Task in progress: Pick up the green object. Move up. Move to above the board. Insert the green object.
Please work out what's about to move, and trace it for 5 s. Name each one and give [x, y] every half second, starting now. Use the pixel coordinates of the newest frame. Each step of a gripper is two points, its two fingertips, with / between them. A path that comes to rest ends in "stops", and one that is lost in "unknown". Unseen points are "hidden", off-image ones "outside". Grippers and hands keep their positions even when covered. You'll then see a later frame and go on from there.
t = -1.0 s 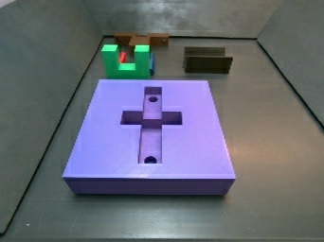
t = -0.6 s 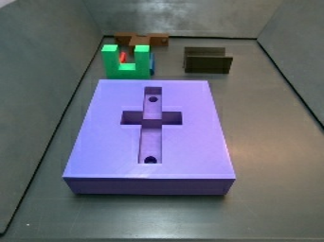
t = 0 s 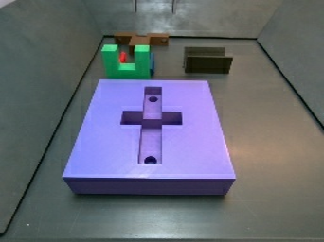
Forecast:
green U-shaped block: [127, 66] [127, 66] [127, 66] [127, 65] [129, 64] [131, 64] [132, 63] [133, 53] [129, 20] [124, 0] [127, 0]
gripper: [172, 12]/[136, 11] [172, 42]/[134, 40] [166, 54]/[130, 52] [162, 60]/[126, 58] [154, 59]/[137, 58] [154, 58]/[138, 57] [156, 59]/[139, 58] [158, 46]/[140, 45] outside outside outside

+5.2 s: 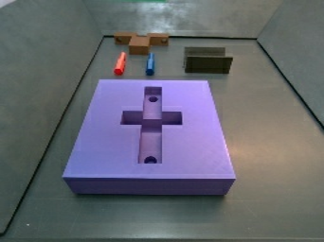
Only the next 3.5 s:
green U-shaped block: [128, 0] [142, 3] [150, 42] [156, 77] [152, 91] [152, 92] [155, 94] [149, 100]
gripper: outside outside [201, 20]/[171, 22] [195, 62]/[167, 64] [191, 79]/[165, 80] [184, 81]/[159, 81] [193, 83]/[167, 83] [182, 89]/[157, 90]

